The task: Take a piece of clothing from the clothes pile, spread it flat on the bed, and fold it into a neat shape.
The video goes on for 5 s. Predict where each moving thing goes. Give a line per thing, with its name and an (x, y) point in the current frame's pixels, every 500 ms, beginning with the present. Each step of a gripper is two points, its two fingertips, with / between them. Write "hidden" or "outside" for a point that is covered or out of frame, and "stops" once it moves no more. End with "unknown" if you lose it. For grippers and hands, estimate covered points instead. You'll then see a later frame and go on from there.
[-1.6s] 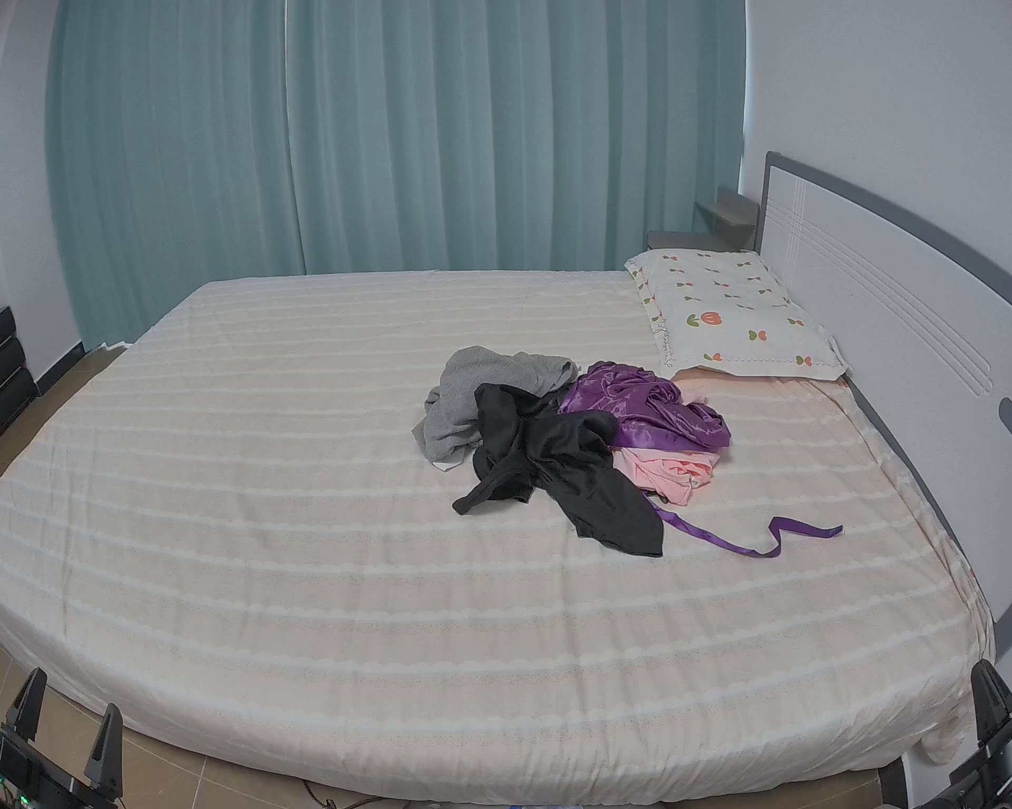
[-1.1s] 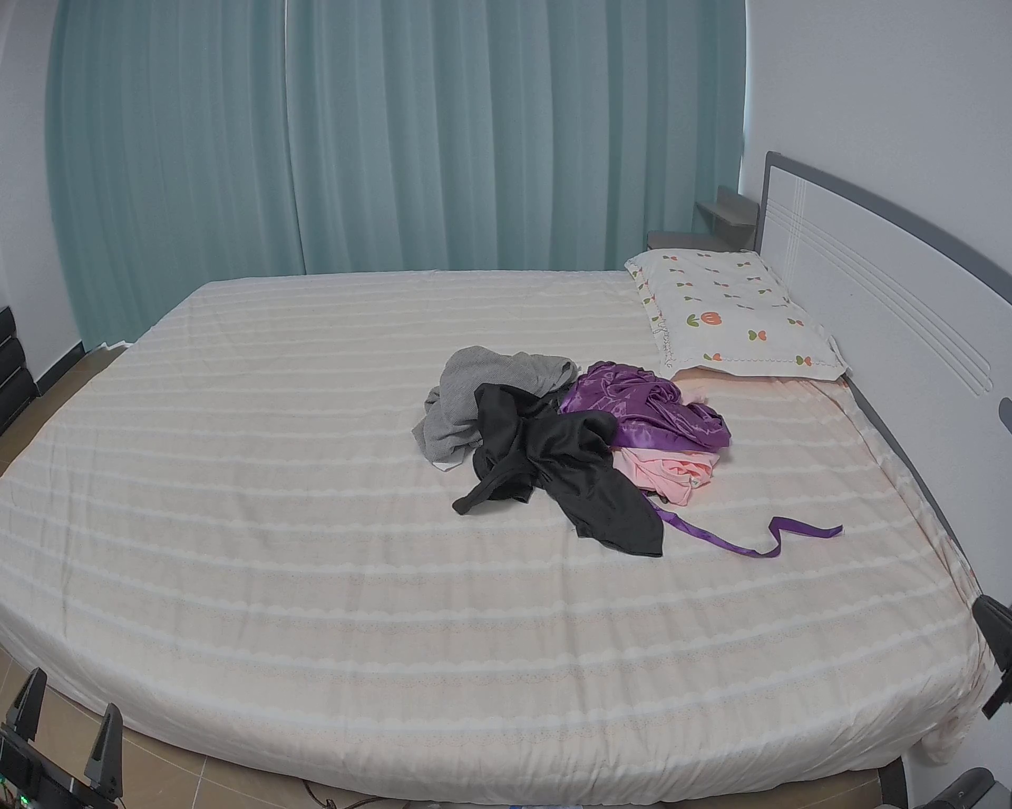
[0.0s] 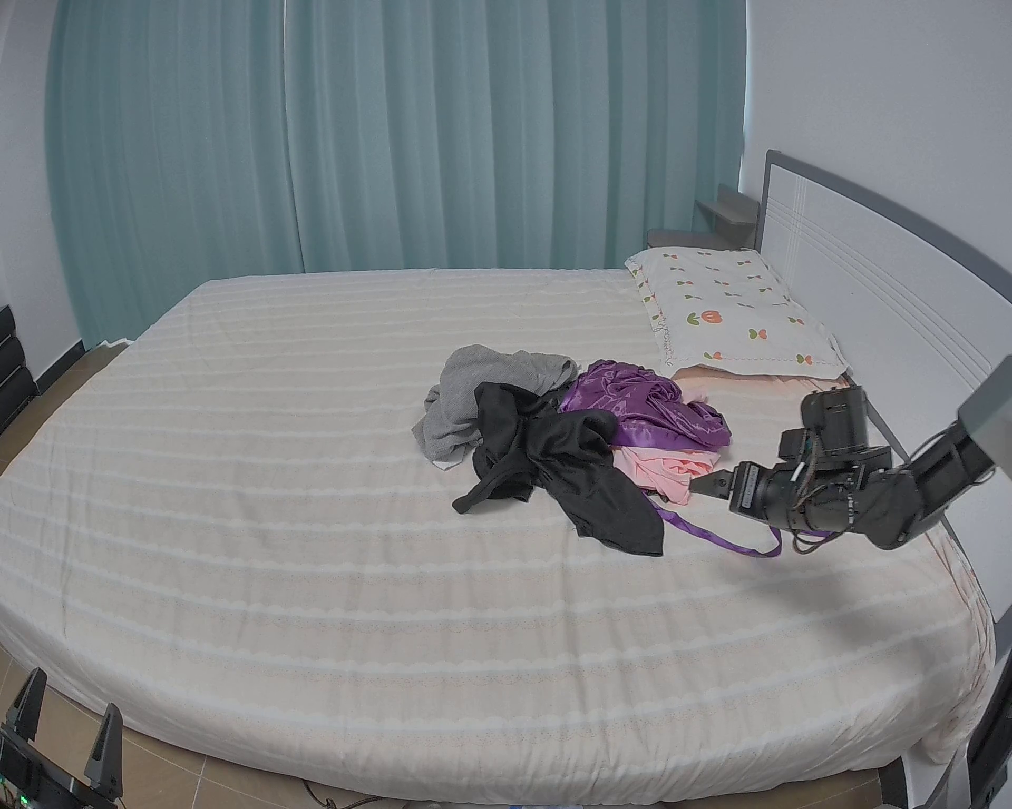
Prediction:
black shirt: (557, 463) (557, 463) (557, 463) (555, 462) (552, 458) (547, 455) (552, 464) (557, 467) (563, 472) (568, 480) (579, 493)
robot's left gripper: (45, 673)/(115, 708) (45, 673)/(115, 708) (45, 673)/(115, 708) (45, 673)/(115, 708) (45, 673)/(115, 708) (46, 673)/(115, 708) (46, 670)/(117, 709) outside/(49, 614) (149, 582)/(221, 617) (294, 598)/(369, 626) (376, 566)/(453, 582)
robot's right gripper: (692, 489)/(748, 510) (631, 521)/(685, 543) (618, 512)/(670, 534) (620, 523)/(629, 527) (617, 506)/(619, 508) (623, 480)/(626, 483) (618, 414)/(622, 417) (610, 371)/(613, 374) (610, 365)/(614, 368) (620, 379)/(623, 382) (645, 364)/(648, 367)

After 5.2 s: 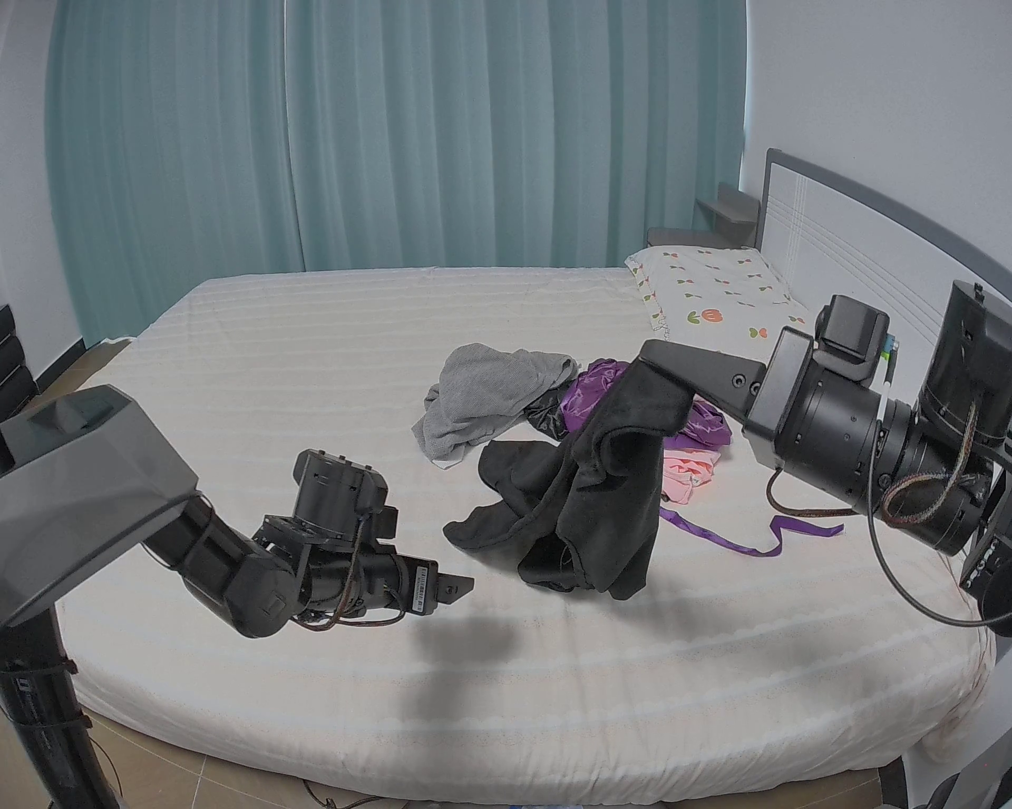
black shirt: (584, 496) (588, 491) (593, 489) (597, 501) (564, 493) (531, 497) (521, 559) (522, 565) (526, 561) (527, 559) (526, 547)
robot's left gripper: (393, 567)/(468, 583) (428, 548)/(499, 562) (460, 540)/(512, 546) (443, 529)/(447, 528) (360, 398)/(364, 396) (338, 419)/(342, 416) (357, 521)/(360, 518) (353, 555)/(356, 552) (358, 546)/(361, 543) (360, 552)/(364, 549) (360, 554)/(364, 551)
robot's right gripper: (648, 350)/(650, 353) (647, 325)/(649, 329) (658, 323)/(661, 327) (680, 342)/(683, 345) (717, 217)/(720, 221) (700, 382)/(703, 385) (679, 482)/(682, 484) (679, 494)/(682, 496) stops

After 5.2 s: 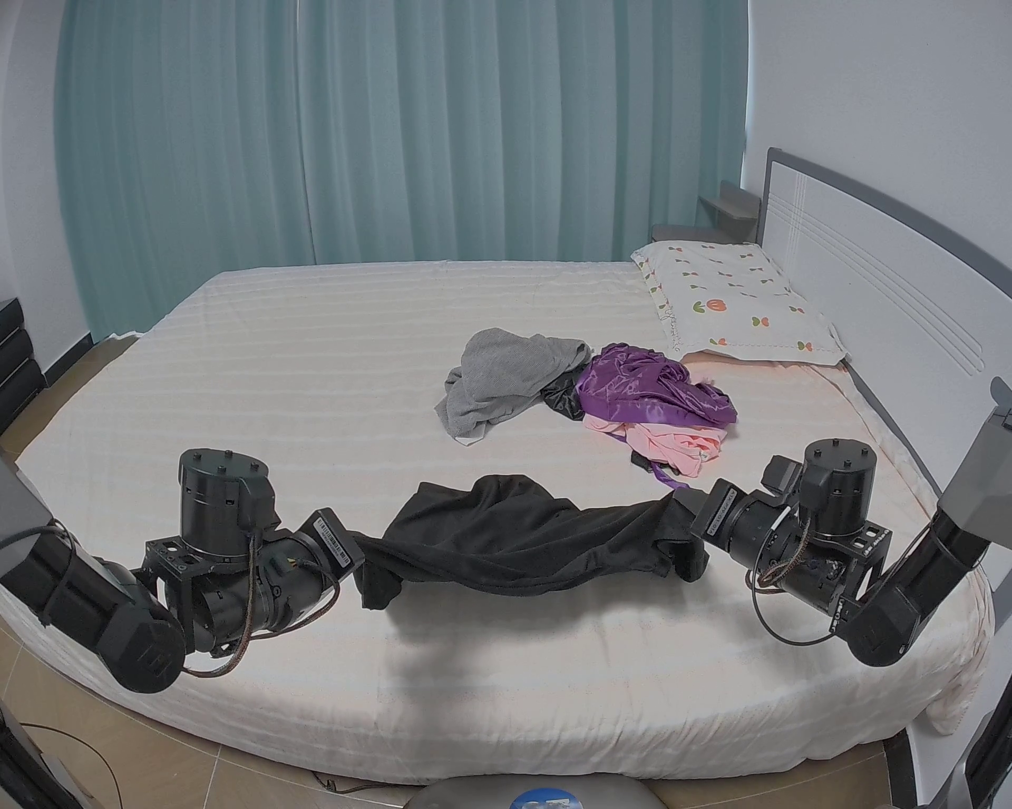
black shirt: (525, 540) (523, 540) (549, 544) (561, 537) (566, 548) (570, 556) (572, 563) (571, 563) (564, 548) (549, 481) (546, 507)
robot's left gripper: (361, 550)/(364, 546) (357, 543)/(360, 540) (348, 533)/(351, 529) (339, 520)/(342, 516) (334, 515)/(337, 511) (335, 519)/(338, 515) (337, 527)/(341, 523) (334, 537)/(338, 533) (287, 502)/(291, 498) (262, 340)/(265, 335) (331, 342)/(336, 338)
robot's right gripper: (679, 494)/(682, 496) (679, 496)/(682, 497) (679, 494)/(682, 496) (683, 468)/(686, 471) (691, 475)/(694, 478) (693, 480)/(696, 482) (689, 486)/(692, 488) (710, 494)/(713, 497) (795, 426)/(797, 428) (846, 218)/(848, 222) (764, 261)/(767, 264)

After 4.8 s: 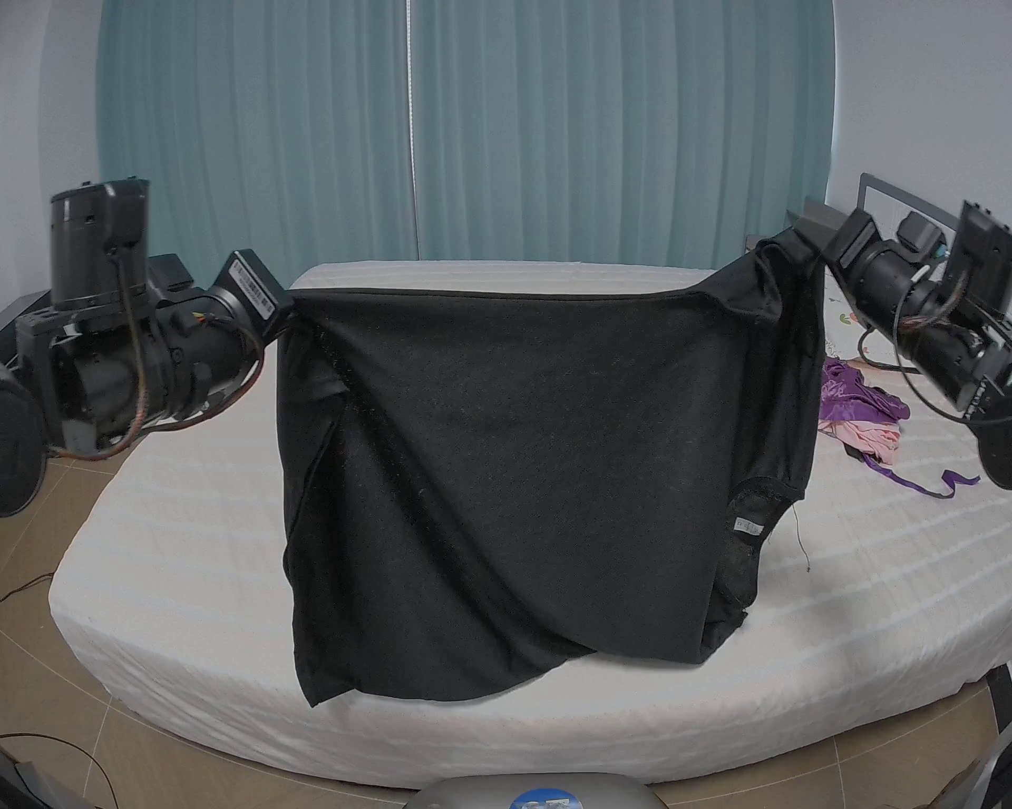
black shirt: (541, 474) (553, 556) (544, 586) (538, 600) (538, 600) (538, 608) (538, 608) (538, 608) (538, 608) (542, 602) (545, 601)
robot's left gripper: (298, 320)/(302, 315) (369, 403)/(373, 400) (392, 473)/(403, 463) (354, 500)/(402, 455) (352, 541)/(402, 500) (332, 568)/(384, 525) (319, 590)/(363, 537) (316, 614)/(357, 560) stops
robot's right gripper: (797, 233)/(799, 237) (724, 320)/(727, 323) (684, 415)/(695, 420) (671, 423)/(719, 450) (666, 452)/(714, 476) (669, 480)/(717, 506) (699, 454)/(745, 489) (691, 489)/(740, 521) (696, 507)/(704, 511) (697, 446)/(701, 448) (671, 437)/(717, 466)

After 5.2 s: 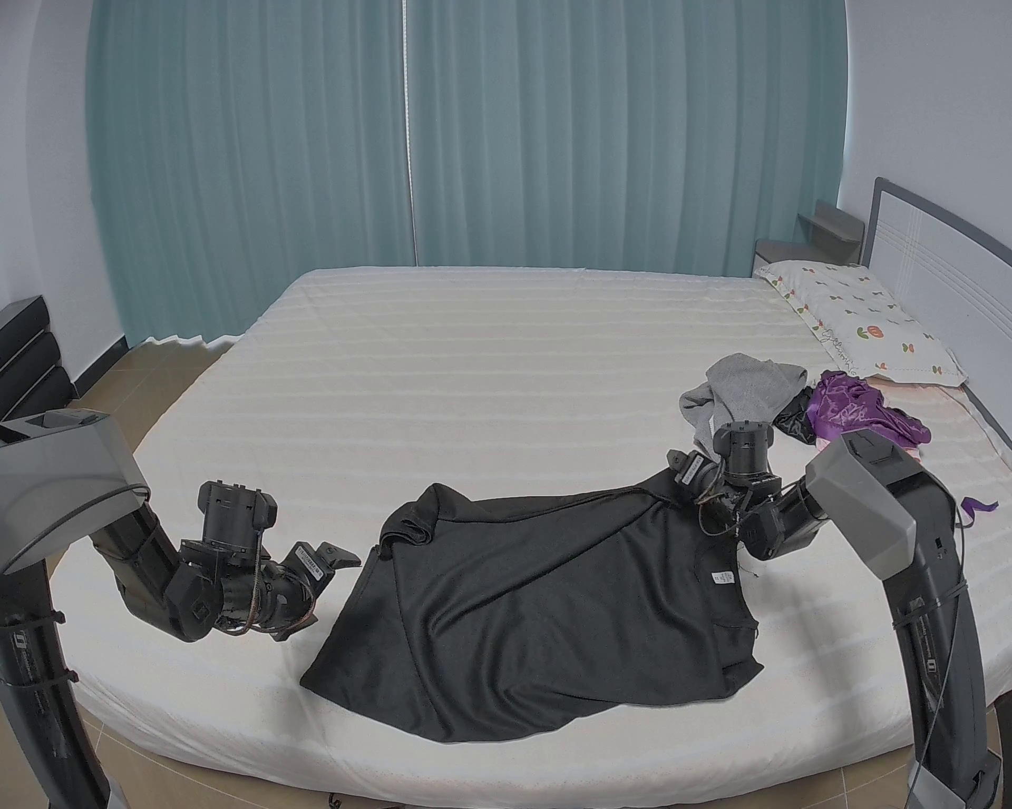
black shirt: (544, 604) (544, 604) (544, 604) (543, 593) (530, 582) (514, 571) (503, 566) stops
robot's left gripper: (315, 617)/(357, 564) (312, 625)/(355, 572) (300, 642)/(341, 585) (302, 648)/(344, 591) (305, 648)/(346, 590) (308, 646)/(348, 587) (283, 644)/(329, 593) (274, 645)/(322, 600) (269, 642)/(318, 602) (281, 631)/(286, 627) (273, 618)/(275, 616)
robot's right gripper: (674, 457)/(719, 486) (704, 514)/(749, 549) (731, 554)/(768, 591) (719, 610)/(757, 643) (717, 613)/(756, 646) (716, 612)/(755, 645) (716, 613)/(755, 646) (710, 619)/(750, 650) (705, 624)/(746, 654) (702, 618)/(743, 648) (680, 588)/(726, 613)

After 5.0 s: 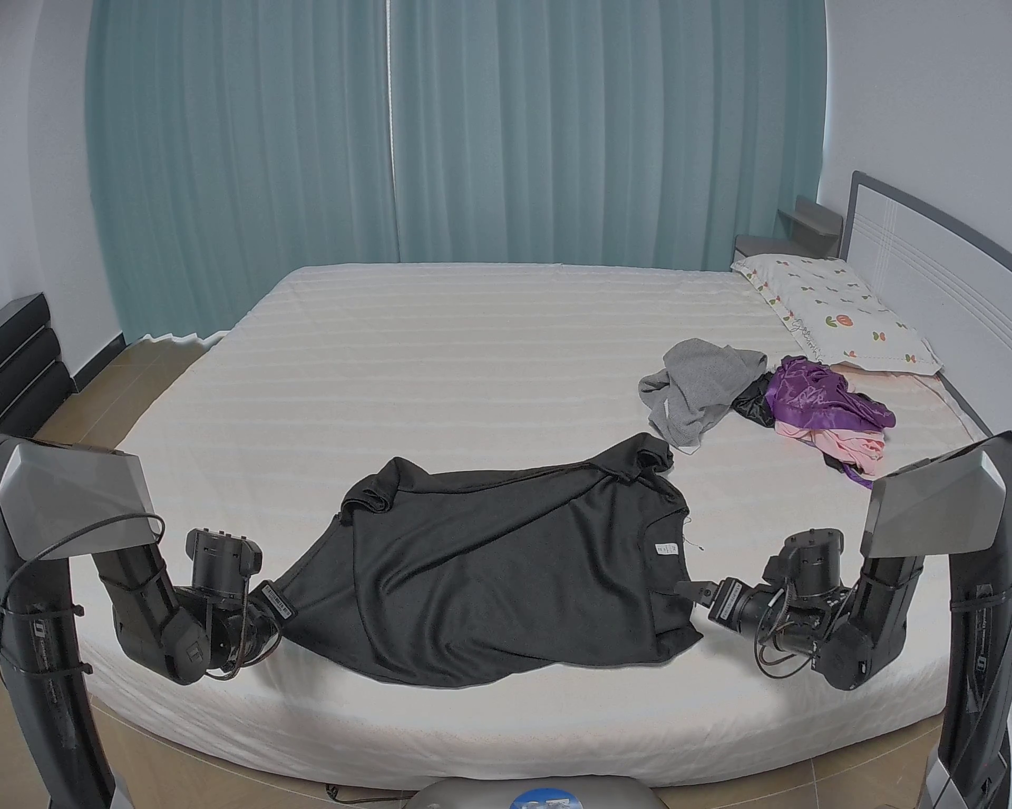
robot's left gripper: (273, 618)/(275, 616) (271, 615)/(274, 613) (272, 617)/(274, 615) (271, 618)/(274, 616) (265, 617)/(268, 615) (262, 617)/(265, 614) (263, 617)/(265, 615) (263, 618)/(266, 616) (263, 619)/(266, 617) (261, 631)/(264, 629) (241, 637)/(245, 636)
robot's right gripper: (680, 588)/(726, 613) (685, 569)/(687, 570) (687, 533)/(693, 538) (656, 569)/(705, 590) (668, 562)/(672, 564) (665, 487)/(669, 489) (642, 486)/(693, 506) (657, 553)/(711, 569) (643, 589)/(697, 599) (684, 595)/(687, 596) (732, 599)/(735, 600)

